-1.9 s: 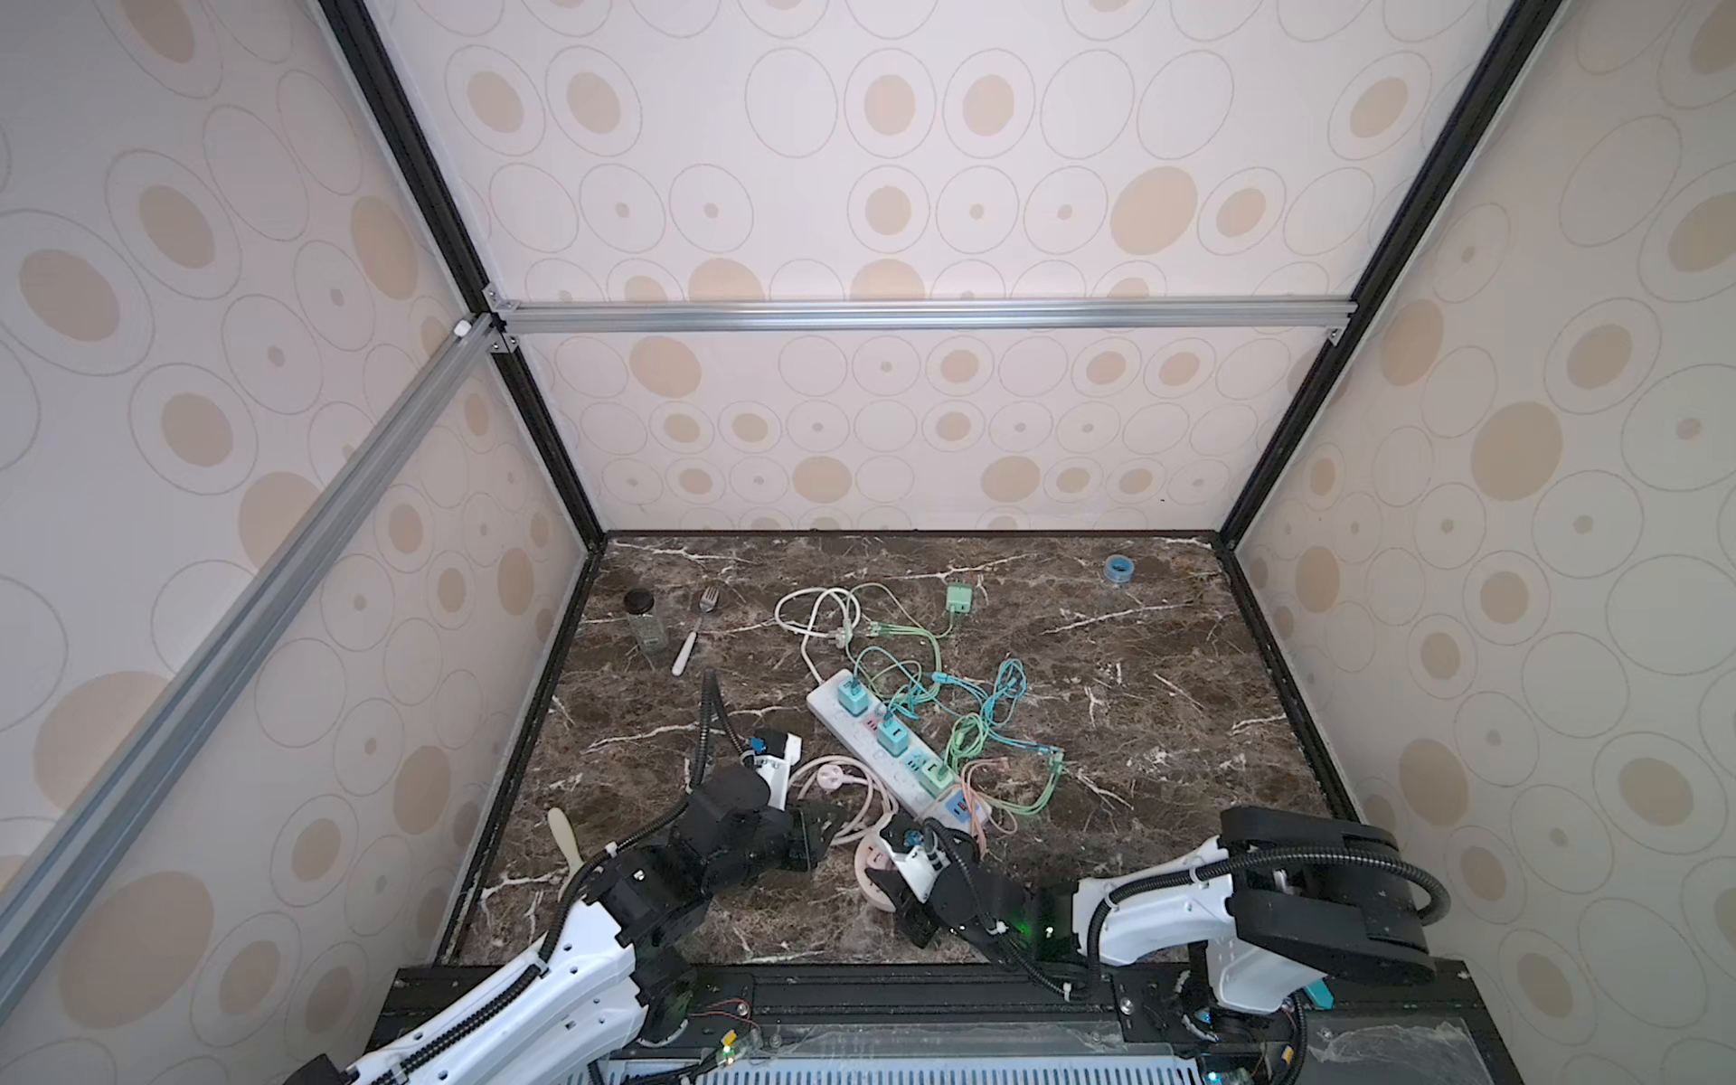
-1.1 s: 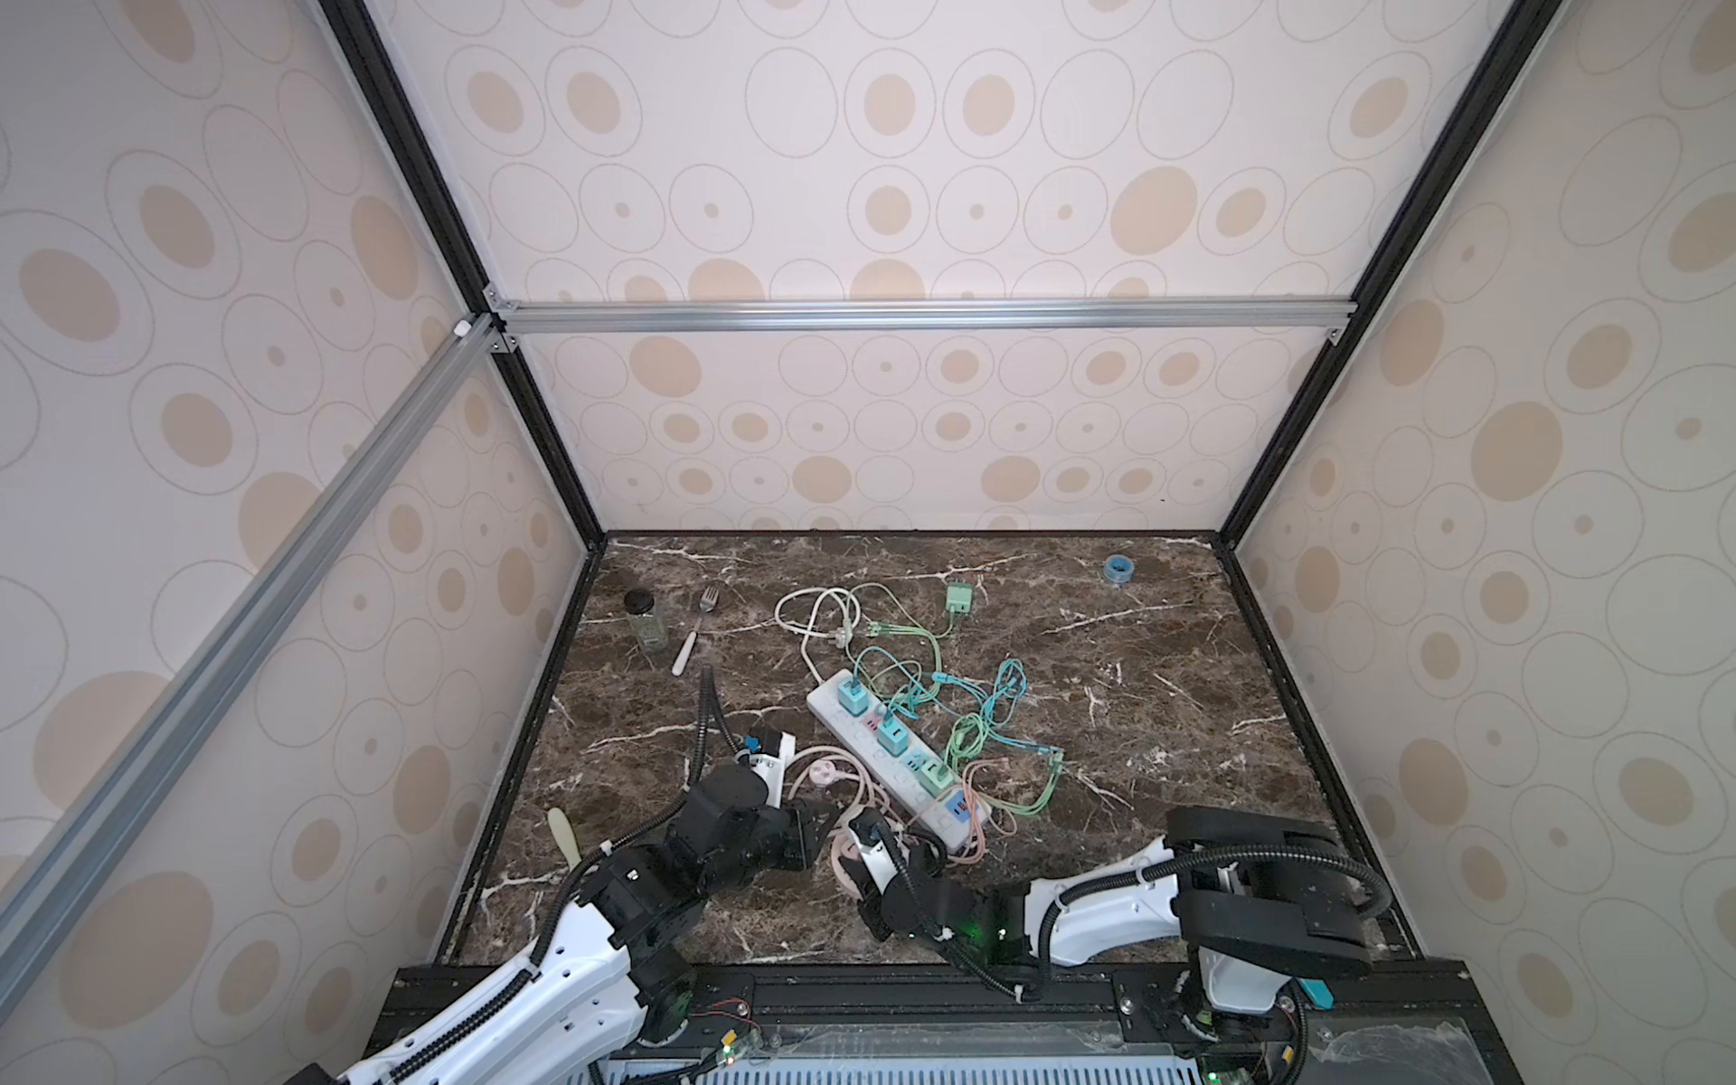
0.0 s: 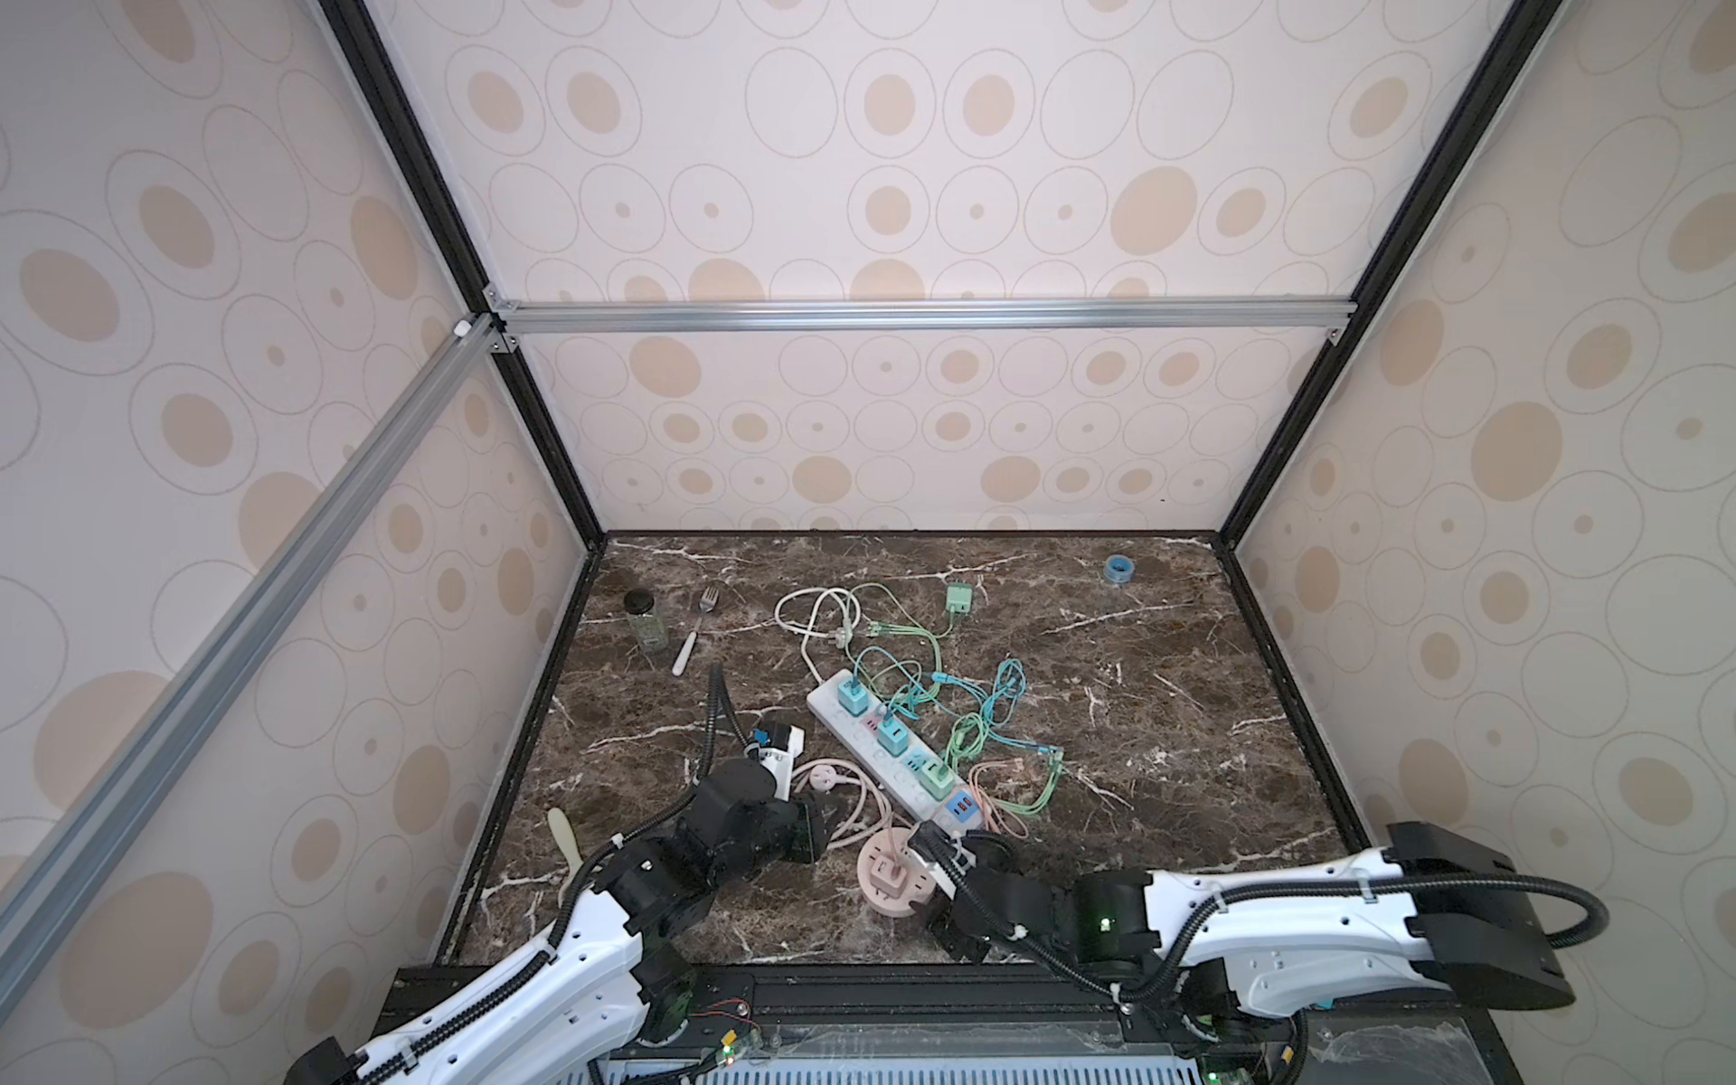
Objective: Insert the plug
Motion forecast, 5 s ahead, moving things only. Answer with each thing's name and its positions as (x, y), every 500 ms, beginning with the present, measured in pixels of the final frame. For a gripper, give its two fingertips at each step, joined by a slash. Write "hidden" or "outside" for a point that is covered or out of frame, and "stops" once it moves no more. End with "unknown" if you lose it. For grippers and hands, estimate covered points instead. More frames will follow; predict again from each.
pink cable: (901, 811) (901, 815) (901, 816) (901, 816) (901, 816) (901, 816) (901, 816) (901, 816) (901, 816) (909, 808) (870, 781)
left gripper: (833, 806)/(827, 827) (840, 802)/(835, 825) (841, 794)/(837, 819) (832, 782)/(830, 808) (827, 774)/(825, 801) (829, 772)/(825, 800) (830, 770)/(825, 800) (831, 770)/(825, 800) (833, 770)/(825, 800) (838, 765)/(825, 797) (804, 758)/(802, 791)
right gripper: (914, 903)/(936, 865) (994, 855)/(1006, 828) (1006, 818)/(1016, 799) (975, 806)/(985, 789) (971, 801)/(984, 784) (982, 797)/(996, 777) (979, 811)/(993, 790) (972, 807)/(985, 789) (968, 795)/(979, 784) (995, 778)/(1003, 770) (930, 720)/(938, 711)

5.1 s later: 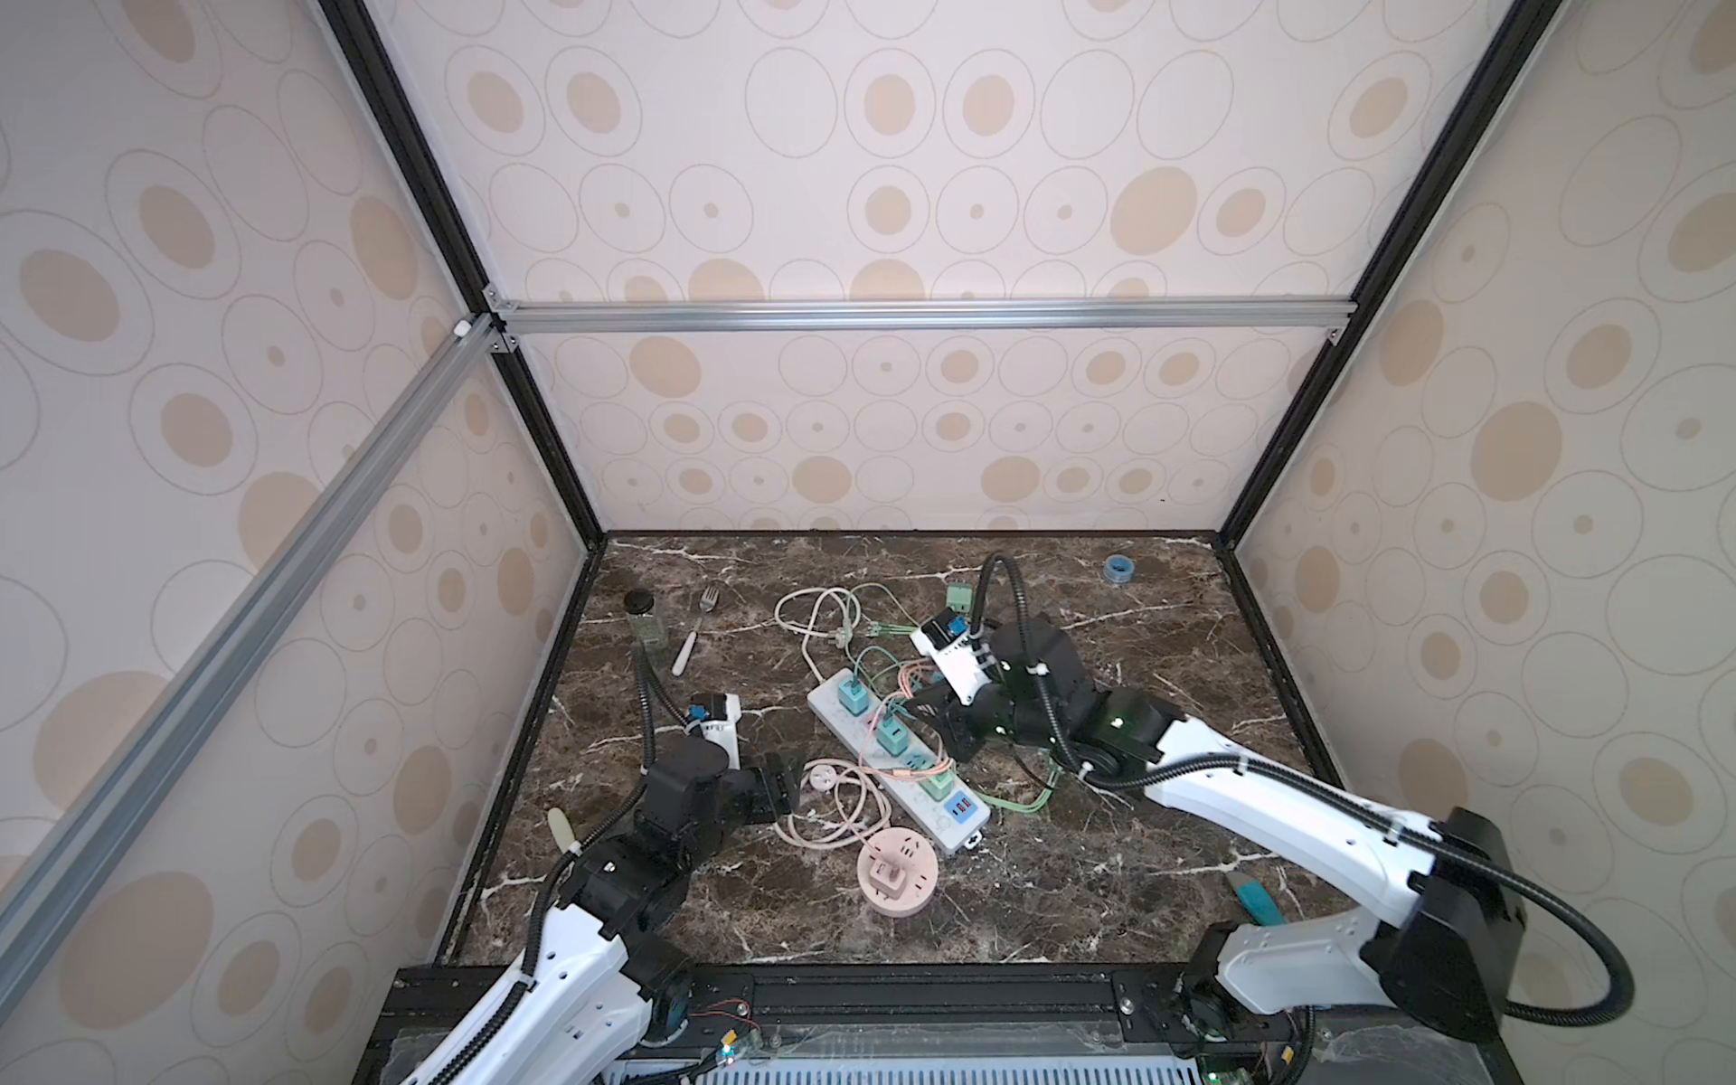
pink cable: (863, 776) (827, 787) stops
left gripper: (798, 757)/(798, 789) (762, 746)/(770, 781) (789, 735)/(781, 770) (800, 743)/(798, 778) (814, 751)/(808, 787) (816, 757)/(808, 792) (821, 757)/(810, 793) stops
right gripper: (917, 708)/(925, 700) (811, 697)/(819, 689) (816, 708)/(827, 692) (892, 659)/(909, 640) (947, 613)/(963, 597) (944, 599)/(966, 594) (941, 606)/(966, 601) (938, 613)/(966, 608) (941, 609)/(967, 602) (944, 610)/(968, 602) (953, 593)/(972, 579)

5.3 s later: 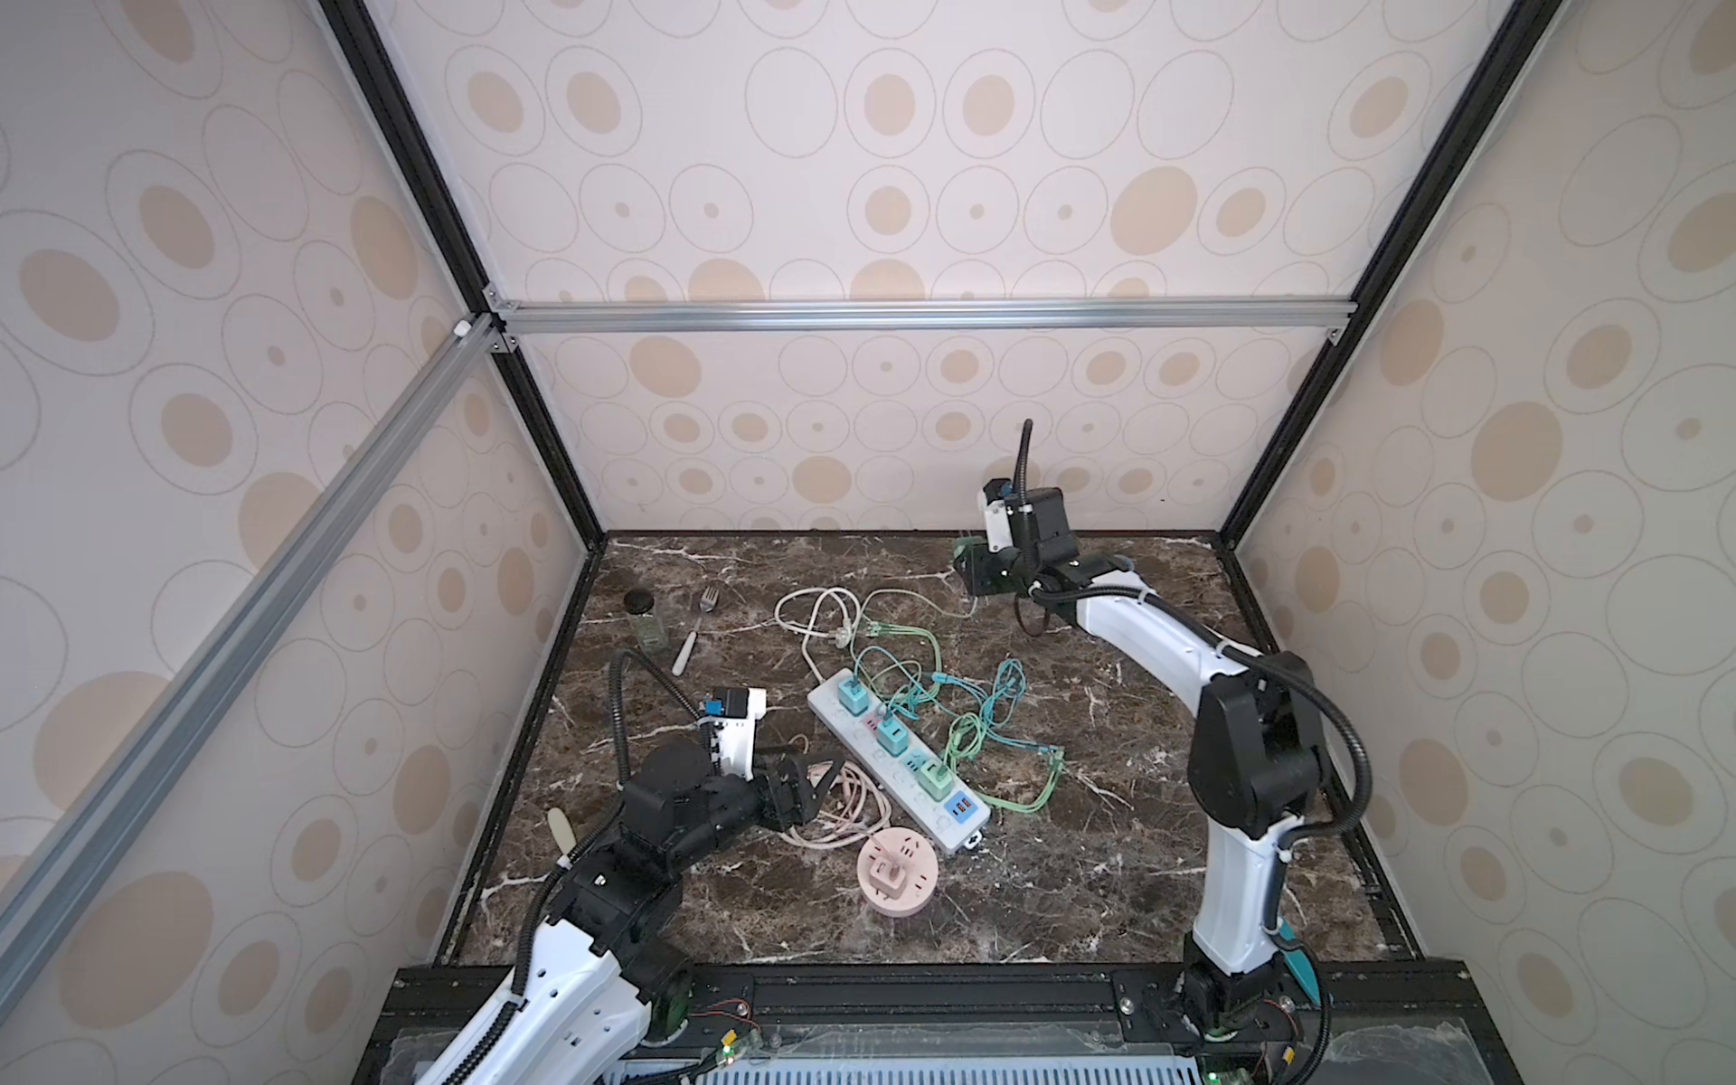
green plug adapter: (968, 561) (995, 570) (946, 666) (914, 722) (898, 743) (888, 747) (882, 748) (884, 744) (889, 727) (879, 713) (868, 722)
left gripper: (841, 759)/(822, 792) (868, 757)/(852, 757) (888, 740)/(866, 725) (899, 735)/(876, 714) (901, 741)/(882, 722) (897, 739)/(885, 725) (892, 741)/(884, 727) (889, 738)/(880, 725) (889, 722)/(877, 710) (880, 711)/(865, 698) (870, 724)/(852, 706)
right gripper: (963, 575)/(976, 556) (985, 589)/(1009, 567) (940, 690)/(961, 667) (911, 747)/(929, 722) (895, 765)/(911, 738) (881, 768)/(899, 739) (876, 770)/(894, 737) (896, 772)/(917, 738) (917, 795)/(937, 759) (897, 812)/(915, 770) (877, 780)/(905, 745)

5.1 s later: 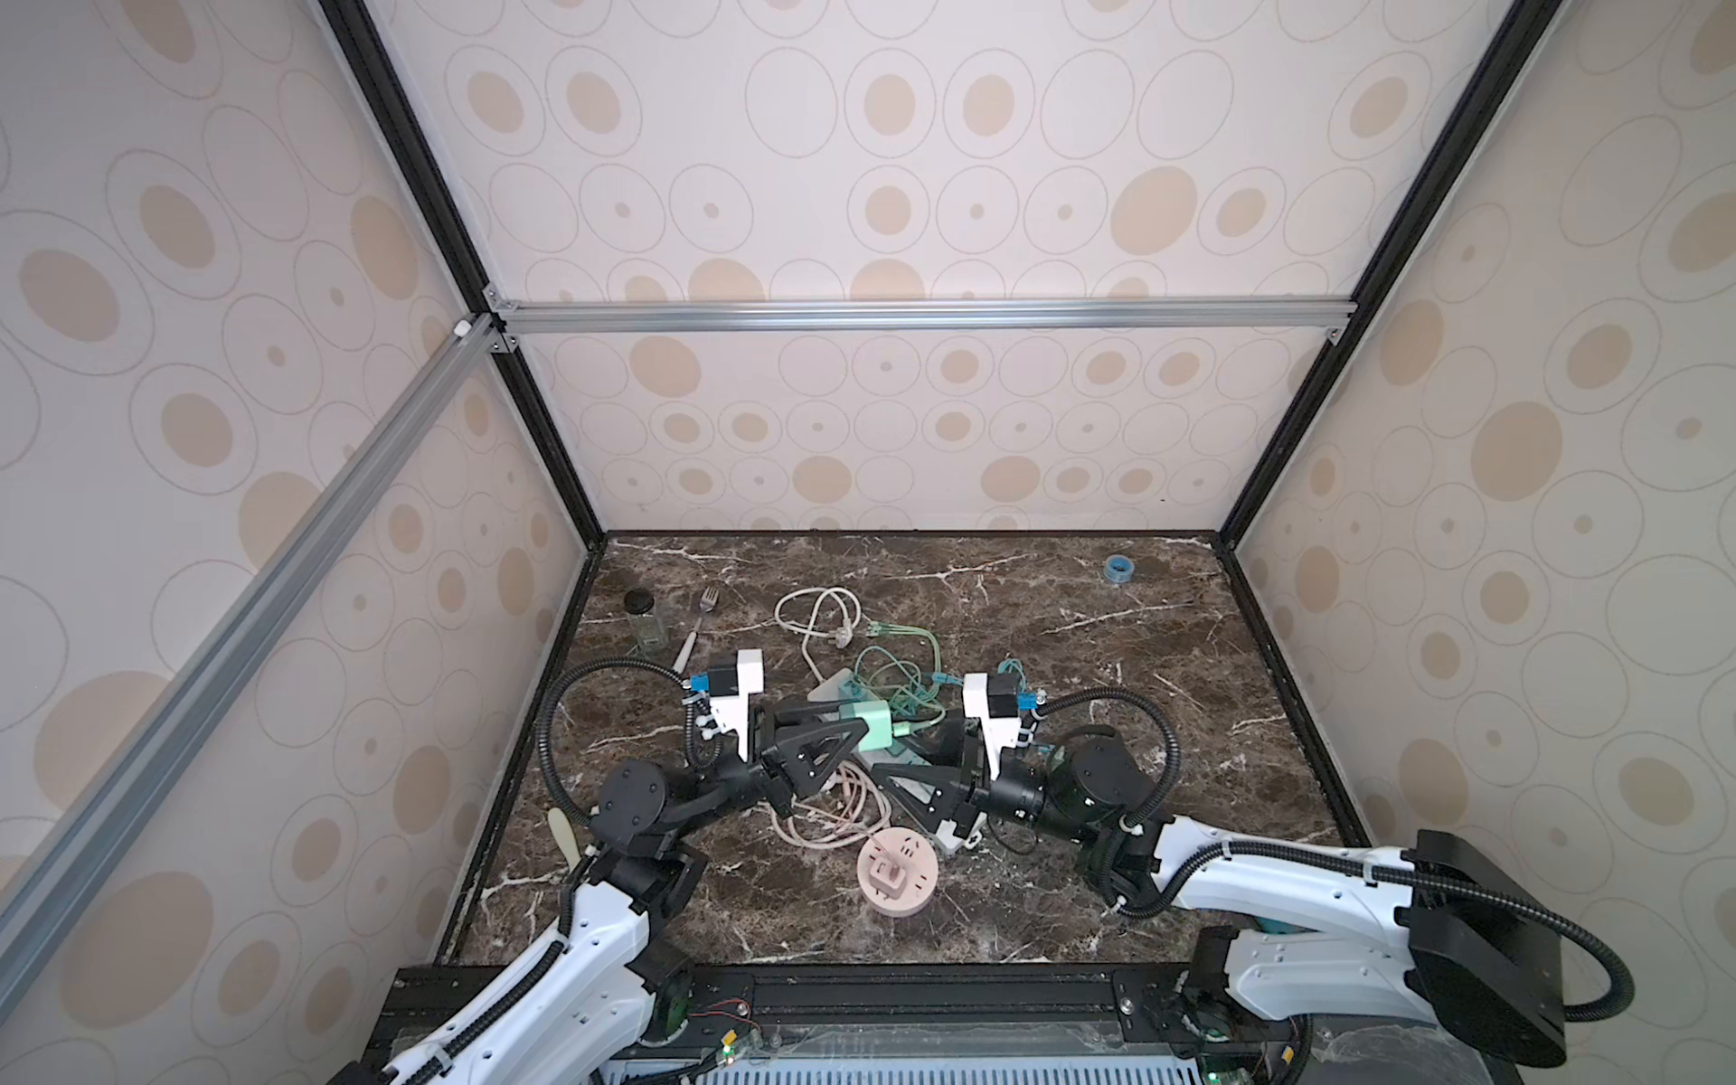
green plug adapter: (865, 724) (862, 727) (860, 727) (860, 727) (860, 730) (860, 731) (871, 735) (903, 722) (949, 584) (996, 459) (1084, 439)
left gripper: (868, 727)/(849, 708) (862, 733)/(846, 711) (860, 735)/(844, 713) (860, 736)/(844, 713) (860, 741)/(844, 714) (861, 744)/(845, 716) (868, 751)/(857, 708) (873, 746)/(854, 703) (869, 754)/(848, 728) (863, 766)/(842, 751) (856, 782)/(839, 766)
right gripper: (873, 773)/(903, 741) (866, 757)/(903, 734) (860, 757)/(890, 718) (860, 757)/(890, 716) (860, 756)/(890, 717) (863, 754)/(890, 722) (871, 751)/(898, 727) (901, 732)/(930, 719) (943, 595)/(976, 575) (988, 472)/(1024, 447) (1074, 458)/(1116, 429)

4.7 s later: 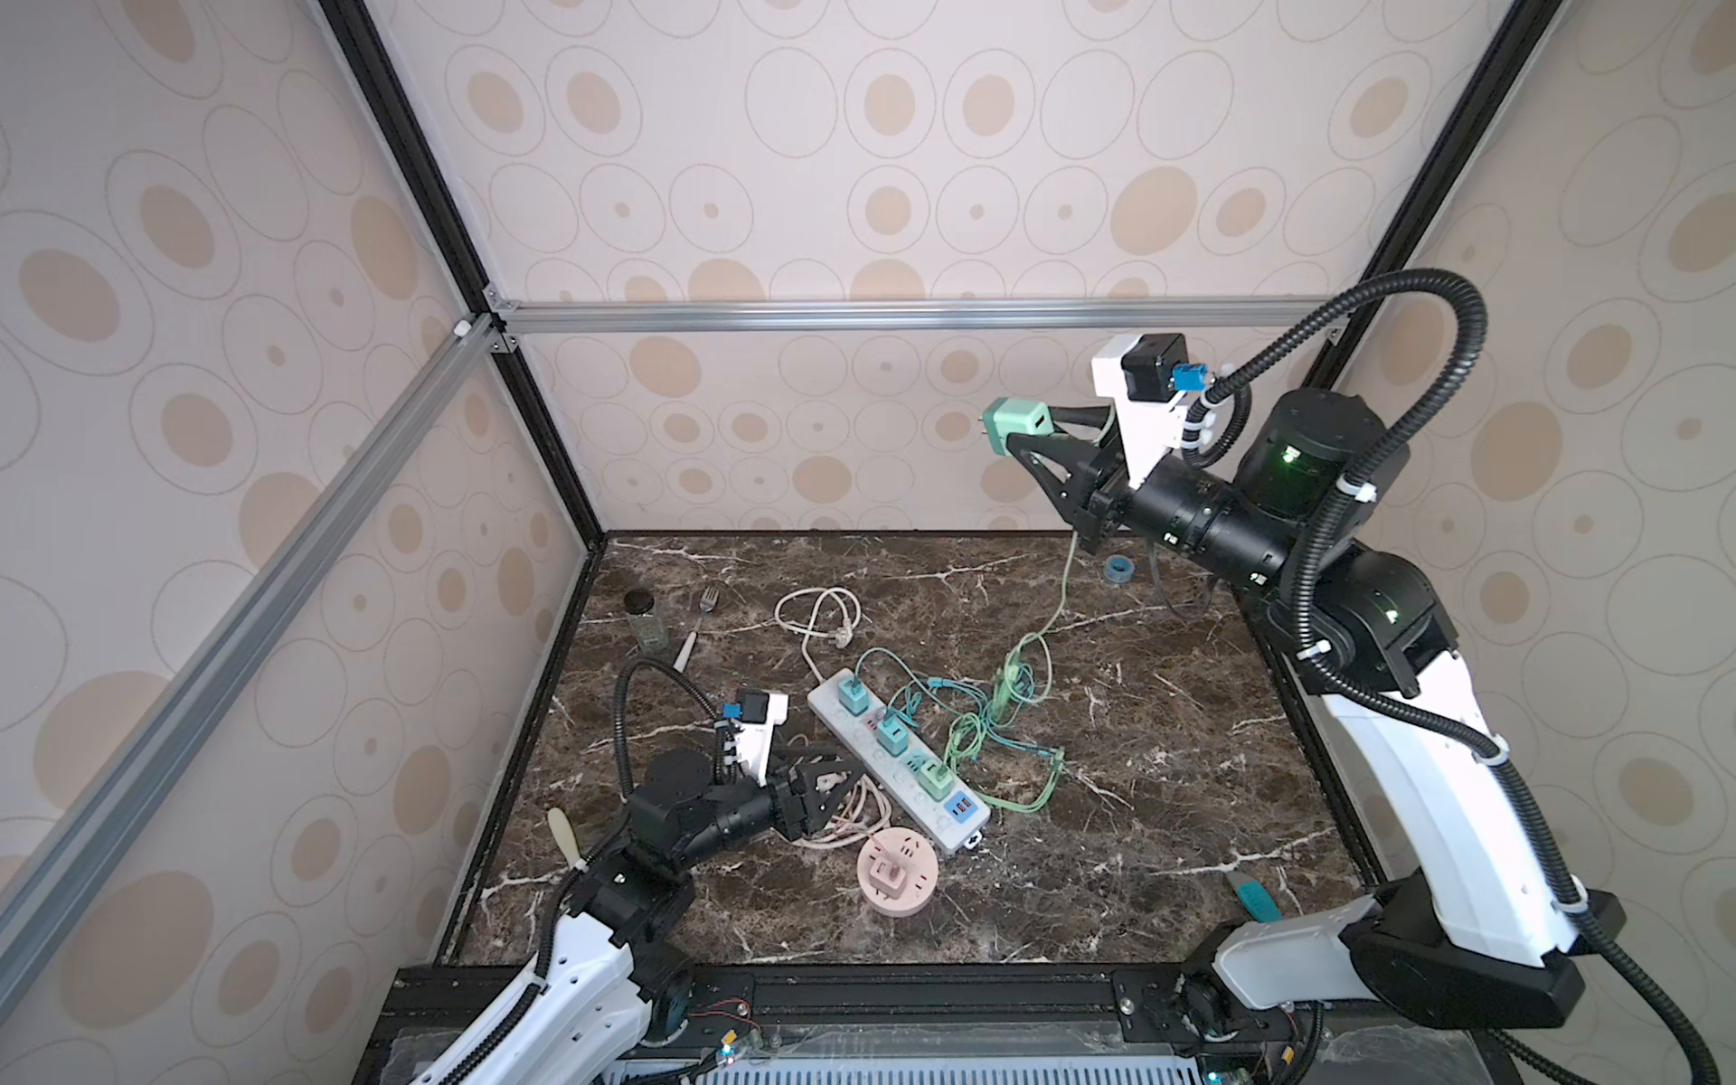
green plug adapter: (1017, 423) (1099, 483) (1061, 647) (1025, 710) (988, 773) (959, 816) (942, 829) (928, 834) stops
left gripper: (860, 776)/(841, 759) (853, 786)/(837, 771) (850, 802)/(833, 790) (853, 837)/(836, 822) (855, 871)/(839, 854) (858, 892)/(842, 872) (858, 890)/(842, 868) (857, 892)/(842, 867) (868, 890)/(854, 864) stops
right gripper: (1009, 439)/(1047, 412) (1089, 500)/(1130, 474) (1053, 659)/(1087, 645) (1018, 723)/(1046, 708) (982, 788)/(1004, 771) (954, 834)/(973, 814) (936, 848)/(955, 826) (921, 851)/(941, 829) stops

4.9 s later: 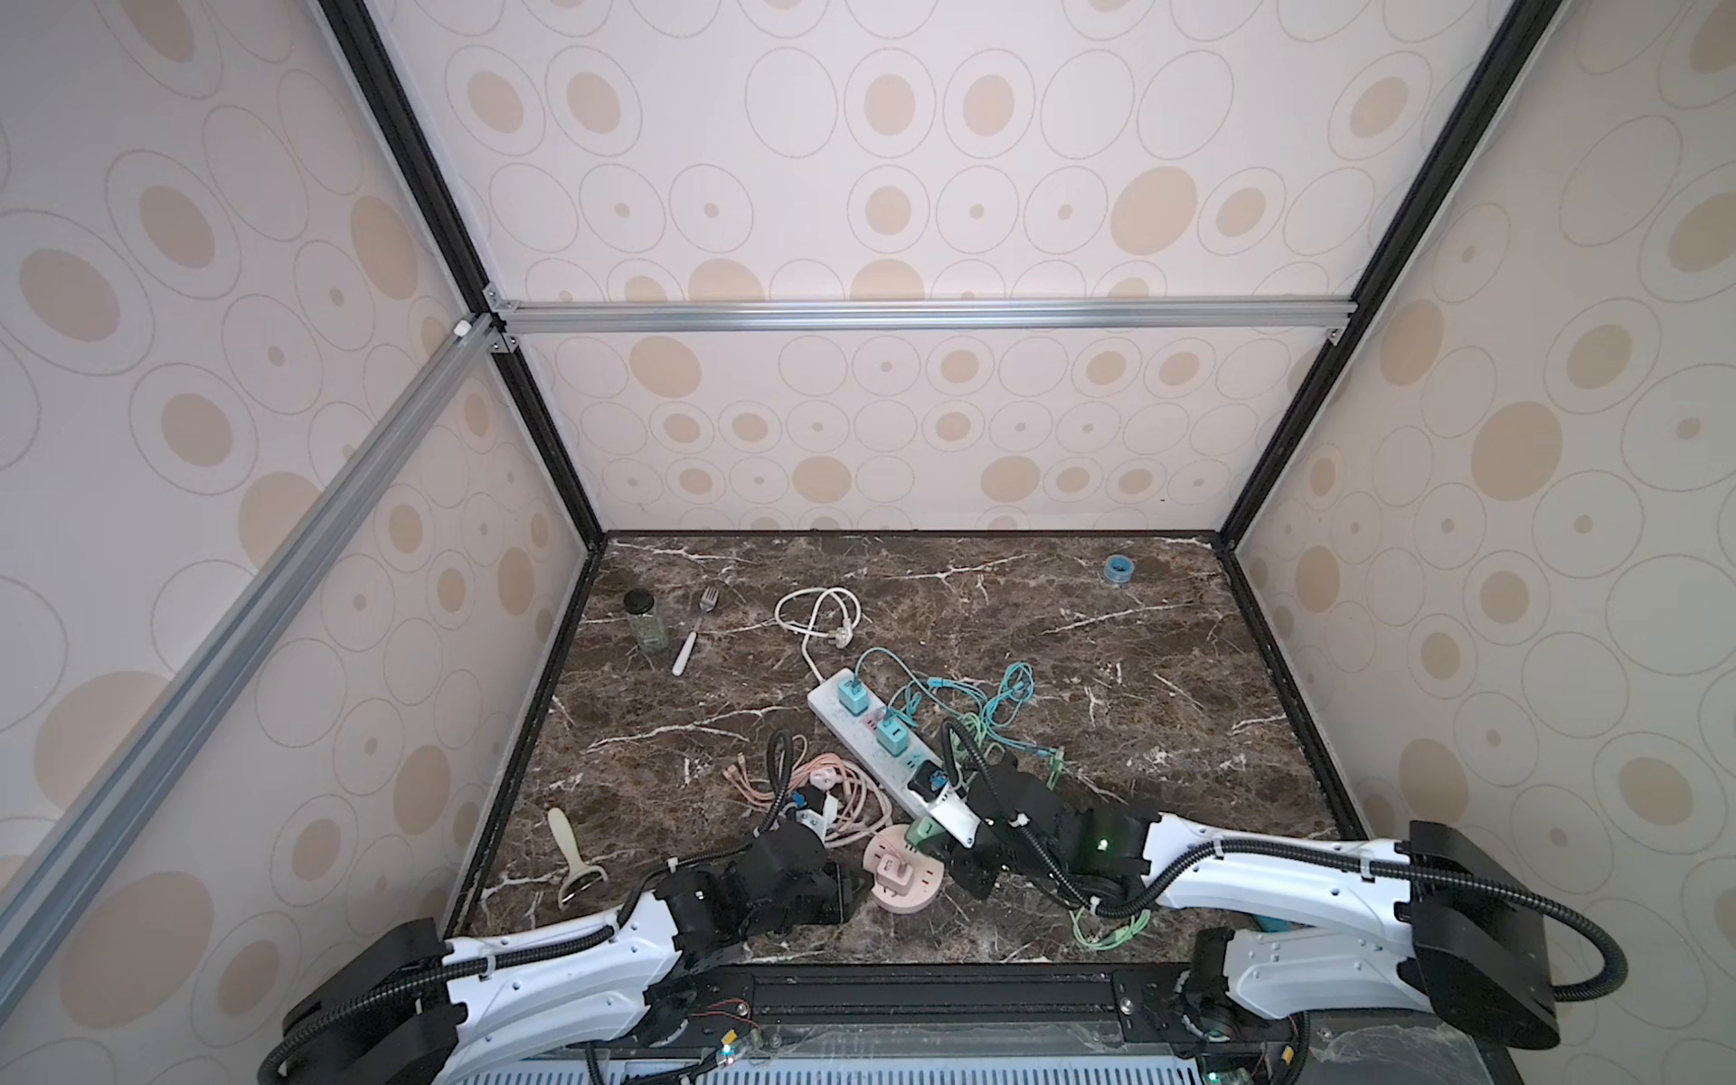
green plug adapter: (928, 833) (928, 833) (920, 834) (911, 835) (903, 835) (899, 835) (898, 835) (892, 827) (885, 821) stops
round pink socket: (903, 868) (903, 865) (902, 865) (902, 865) (901, 865) (898, 863) (898, 863) (890, 860) (880, 852) stops
pink cable: (830, 800) (830, 800) (827, 799) (825, 798) (822, 797) (820, 797) (819, 797) (806, 797) (794, 794) stops
left gripper: (876, 879)/(863, 860) (876, 879)/(863, 860) (875, 877)/(862, 858) (874, 875)/(861, 856) (873, 873)/(860, 854) (869, 873)/(855, 854) (865, 876)/(852, 857) (863, 871)/(849, 852) (855, 865)/(841, 846) stops
right gripper: (920, 849)/(941, 827) (920, 849)/(941, 827) (911, 848)/(933, 828) (903, 847)/(925, 829) (895, 846)/(917, 830) (893, 846)/(912, 830) (892, 846)/(911, 830) (884, 838)/(906, 822) (877, 832)/(898, 816) stops

